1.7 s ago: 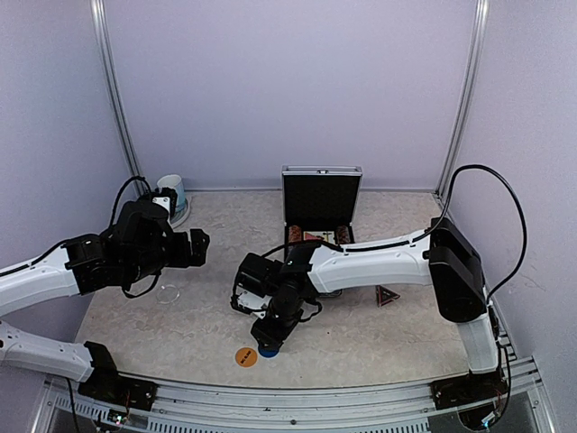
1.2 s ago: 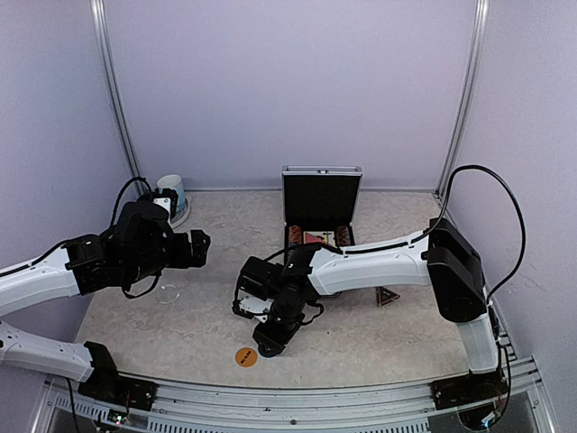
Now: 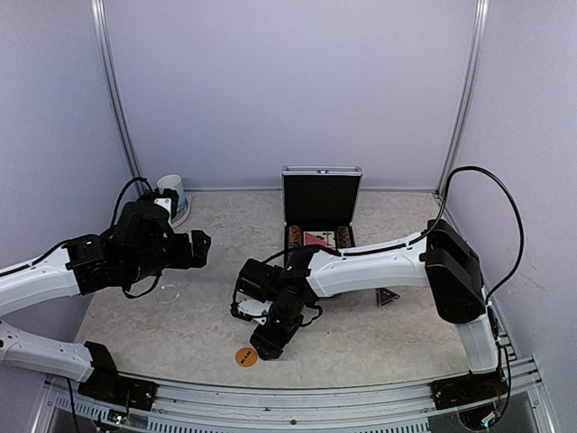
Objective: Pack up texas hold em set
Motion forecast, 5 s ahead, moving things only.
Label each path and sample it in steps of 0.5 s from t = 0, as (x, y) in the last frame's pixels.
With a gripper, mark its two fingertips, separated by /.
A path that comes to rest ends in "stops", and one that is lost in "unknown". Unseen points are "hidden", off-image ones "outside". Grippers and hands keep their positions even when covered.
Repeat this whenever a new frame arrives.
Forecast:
robot's right gripper: (263, 358)/(277, 340) (262, 359)/(277, 338) (256, 363)/(270, 342) (256, 365)/(271, 344) (258, 363)/(272, 341) (261, 360)/(274, 338) (262, 358)/(274, 337) (261, 356)/(270, 340) (269, 340)/(279, 326) (279, 312)/(292, 298) (277, 336)/(293, 315)

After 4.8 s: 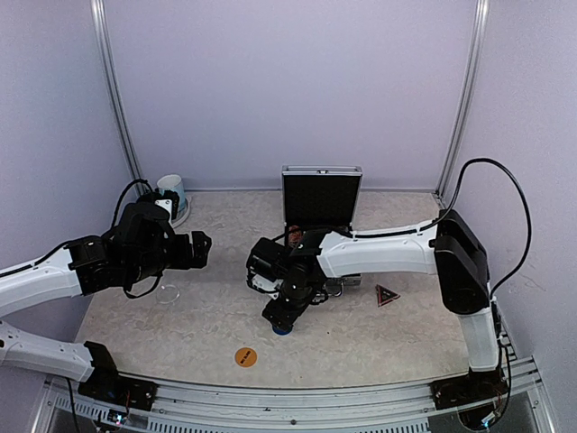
blue small blind button: (282, 327) hidden hidden hidden hidden hidden hidden (311, 262) hidden hidden hidden
robot's left gripper: (173, 241)/(210, 241) (173, 241)/(210, 241) (172, 241)/(209, 240) (172, 240)/(209, 240) (173, 240)/(209, 240) (175, 241)/(211, 240) (176, 244)/(212, 243) (178, 250)/(214, 249) (187, 268)/(222, 268) (180, 267)/(216, 265) (174, 263)/(209, 260)
robot's right gripper: (276, 327)/(293, 307) (276, 338)/(291, 317) (273, 339)/(285, 322) (275, 335)/(285, 321) (278, 304)/(290, 291) (299, 269)/(313, 259) (310, 257)/(324, 249) (304, 264)/(319, 255) (301, 267)/(324, 253) (267, 310)/(288, 279) (248, 368)/(258, 331)

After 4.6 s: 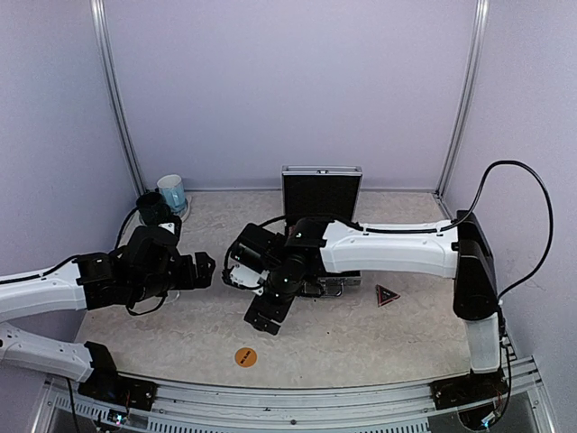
robot's left gripper: (178, 266)/(214, 263) (170, 260)/(206, 255) (167, 257)/(202, 252) stops
robot's right gripper: (258, 327)/(276, 293) (243, 374)/(252, 337) (242, 371)/(250, 343) (244, 360)/(250, 344) (250, 350)/(257, 335) (257, 353)/(269, 329) (256, 359)/(268, 334) (257, 360)/(266, 339) (258, 358)/(265, 341) (255, 347)/(263, 330) (284, 296)/(296, 282)

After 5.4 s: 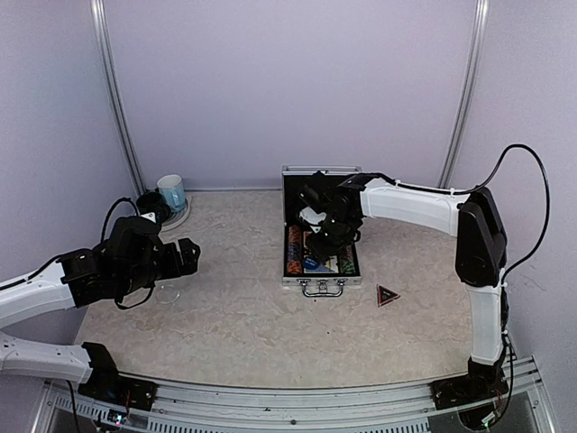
clear round dealer button: (168, 294) (168, 294) (168, 294) (168, 294) (168, 294) (168, 294) (168, 294) (171, 291) (188, 280) (228, 259) (292, 232)
robot's left gripper: (164, 256)/(198, 249) (163, 256)/(198, 249) (163, 256)/(198, 249) (164, 256)/(198, 249) (157, 283)/(192, 275) (152, 301)/(183, 288) (156, 299)/(184, 288) (158, 296)/(180, 289) (161, 292)/(181, 287) (218, 254)/(238, 248) (284, 229)/(303, 226)
robot's right gripper: (316, 259)/(330, 250) (323, 264)/(337, 255) (326, 267)/(340, 258) (322, 266)/(343, 252) (326, 258)/(351, 243) (330, 264)/(355, 248) (330, 259)/(356, 244) (331, 251)/(357, 236) (333, 247)/(360, 232) (341, 248)/(370, 235) (360, 251)/(389, 241)

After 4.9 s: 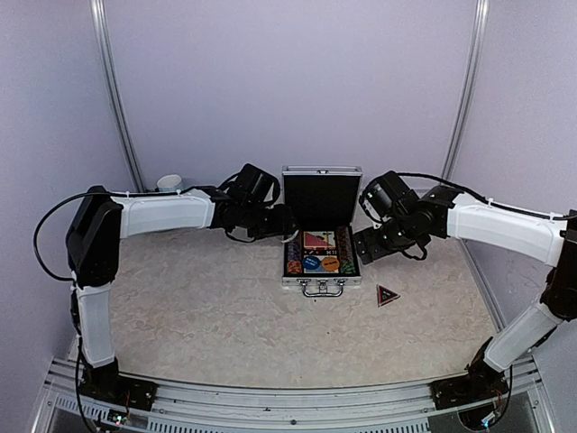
clear round dealer button: (288, 234) (310, 227) (310, 229) (312, 232) (314, 235) stops
robot's left gripper: (278, 230)/(297, 227) (302, 224)/(320, 223) (301, 227)/(319, 226) (297, 226)/(322, 225) (297, 231)/(324, 228) (303, 236)/(332, 236) (291, 242)/(321, 242) (282, 231)/(314, 231) (279, 224)/(311, 222) (276, 222)/(309, 220) (264, 220)/(298, 218)
robot's right gripper: (358, 250)/(388, 240) (365, 255)/(395, 246) (367, 257)/(397, 247) (367, 261)/(397, 252) (367, 268)/(397, 259) (367, 295)/(396, 283) (374, 303)/(403, 293) (372, 303)/(400, 295) (374, 304)/(399, 297) (379, 304)/(401, 298) (377, 265)/(400, 260)

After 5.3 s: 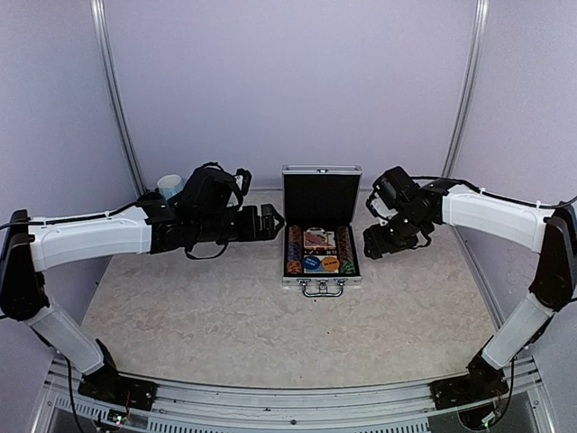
robot's left gripper: (249, 226)/(283, 222) (215, 236)/(248, 230) (205, 241)/(238, 235) (204, 241)/(236, 235) (204, 241)/(236, 235) (204, 241)/(236, 234) (204, 241)/(236, 234) (212, 230)/(244, 222) (229, 188)/(254, 175) (267, 168)/(281, 157) (282, 162)/(289, 153)
robot's right gripper: (367, 252)/(389, 246) (334, 247)/(353, 237) (320, 257)/(335, 243) (325, 258)/(339, 244) (327, 255)/(345, 237) (333, 249)/(352, 231) (331, 245)/(351, 229) (335, 245)/(357, 231) (343, 244)/(371, 233) (358, 249)/(382, 249) (365, 252)/(385, 257)

